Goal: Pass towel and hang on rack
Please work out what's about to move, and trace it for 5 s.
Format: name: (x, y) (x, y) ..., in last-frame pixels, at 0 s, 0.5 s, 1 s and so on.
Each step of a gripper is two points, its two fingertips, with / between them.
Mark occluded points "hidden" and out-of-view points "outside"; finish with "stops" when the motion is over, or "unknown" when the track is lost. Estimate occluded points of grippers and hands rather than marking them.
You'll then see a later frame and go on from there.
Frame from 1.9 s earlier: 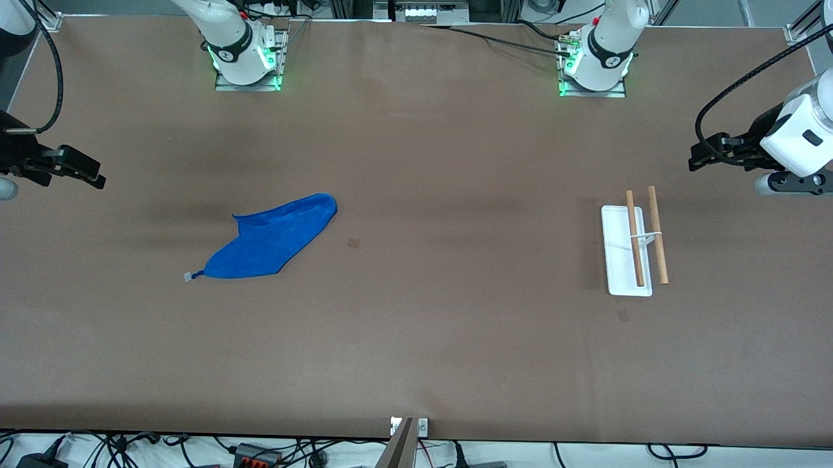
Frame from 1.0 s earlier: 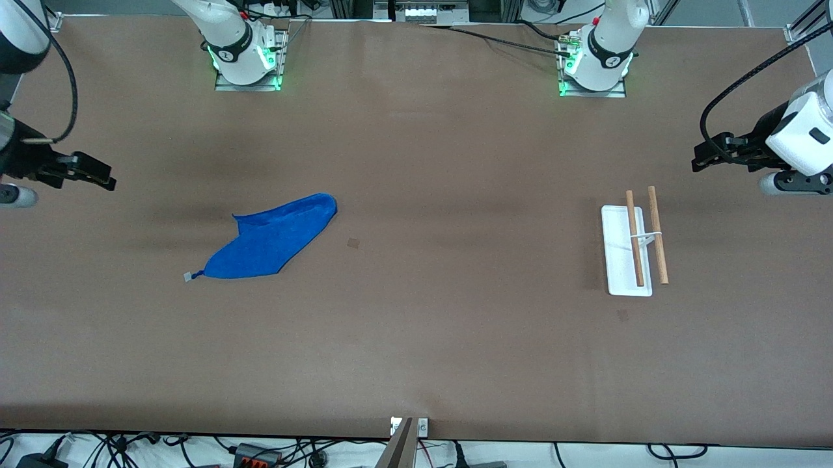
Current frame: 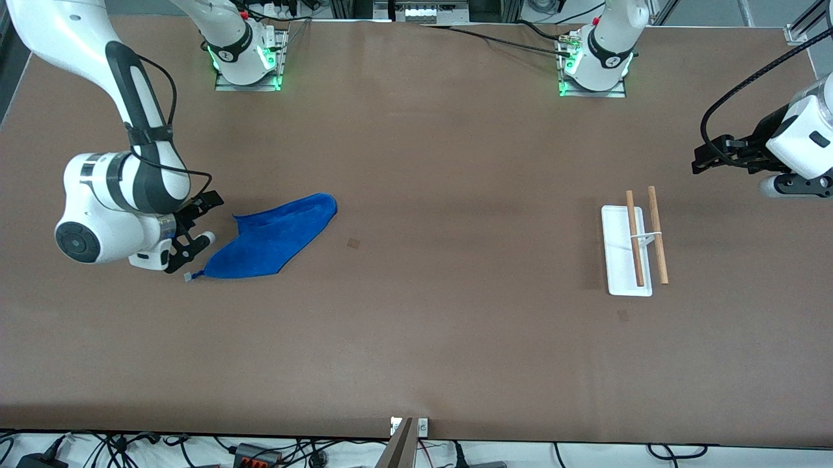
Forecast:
blue towel: (269, 238) (269, 238) (269, 238) (269, 238) (260, 244) (250, 250) (261, 246) (386, 214) (439, 202) (450, 196) (450, 194)
robot's left gripper: (695, 169)/(746, 169) (696, 169)/(747, 169) (696, 169)/(747, 169) (696, 169)/(747, 169) (696, 169)/(747, 169) (696, 169)/(747, 169) (695, 166)/(746, 167) (681, 168)/(731, 169) (629, 165)/(668, 189) (557, 155)/(580, 197) (512, 159)/(514, 207)
robot's right gripper: (192, 221)/(218, 201) (214, 232)/(229, 204) (231, 229)/(243, 205) (237, 221)/(241, 208) (238, 216)/(239, 215) (213, 227)/(213, 226) (258, 214)/(258, 214) (360, 174)/(361, 173) (444, 145)/(444, 145) (450, 144)/(451, 143) (450, 144)/(451, 143)

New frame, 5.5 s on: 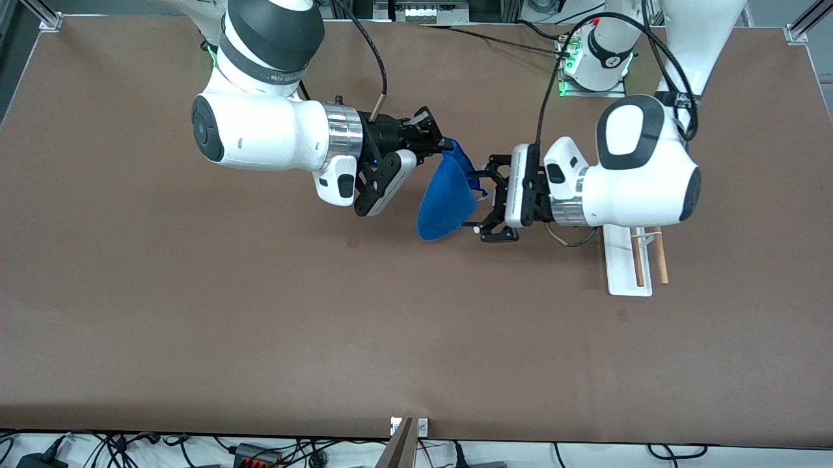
blue towel: (448, 194) (439, 205) (441, 203) (471, 205) (500, 207) (561, 205) (656, 196) (708, 195) (702, 199) (698, 208) (679, 212)
robot's left gripper: (469, 177)/(464, 222) (442, 167)/(435, 210) (440, 171)/(434, 196) (450, 185)/(449, 186) (468, 193)/(468, 194) (570, 183)/(570, 185) (684, 174)/(685, 175) (742, 168)/(742, 169) (736, 180)/(737, 181) (728, 194)/(729, 195) (691, 191)/(692, 191)
robot's right gripper: (450, 147)/(451, 146) (449, 149)/(450, 149) (451, 148)/(451, 147) (452, 146)/(453, 146) (419, 165)/(442, 141) (315, 203)/(354, 180) (216, 236)/(261, 231) (156, 242)/(204, 245) (73, 231)/(123, 240) (31, 209)/(82, 215) (50, 191)/(99, 194)

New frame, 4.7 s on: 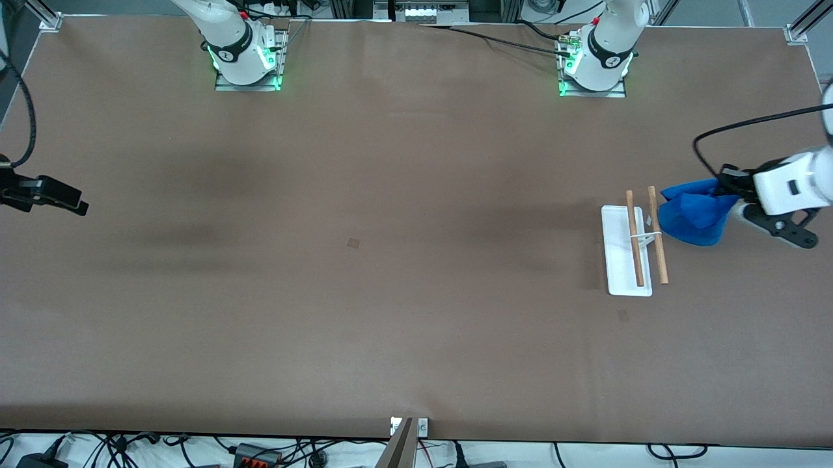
blue towel: (696, 212) (671, 212) (674, 216) (682, 221) (674, 225) (659, 230) (646, 234) (641, 233) stops
robot's left gripper: (716, 192)/(717, 192) (686, 196)/(687, 196) (696, 202)/(697, 202) (711, 206)/(712, 206) (678, 206)/(679, 207) (657, 212)/(658, 213) (633, 219)/(634, 220) (624, 225)/(628, 226) (622, 226)/(635, 229) (619, 226)/(643, 231) (617, 225)/(648, 232)
robot's right gripper: (33, 207)/(84, 210) (53, 183)/(103, 185) (54, 174)/(104, 175) stops

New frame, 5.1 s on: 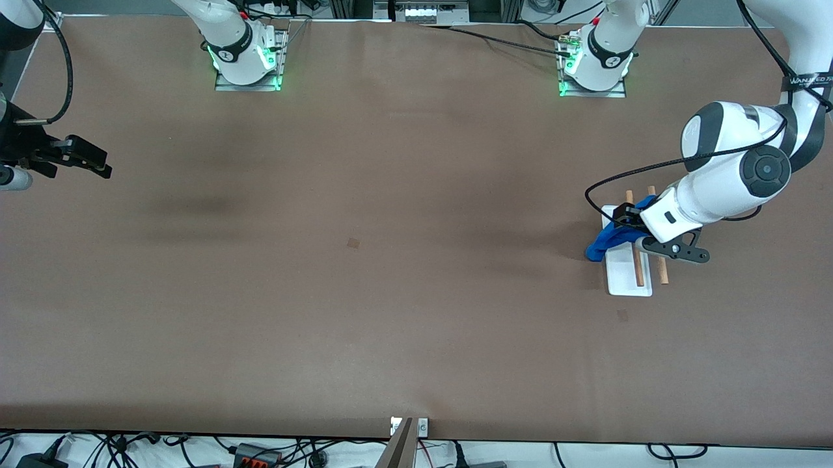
robot's left gripper: (617, 225)/(649, 232) (625, 226)/(658, 234) (636, 225)/(670, 233) (654, 218)/(692, 227) (671, 211)/(716, 220) (686, 207)/(734, 216) (710, 198)/(759, 198) (702, 175)/(752, 175) (707, 173)/(758, 174) (713, 174)/(764, 174) (707, 176)/(755, 178)

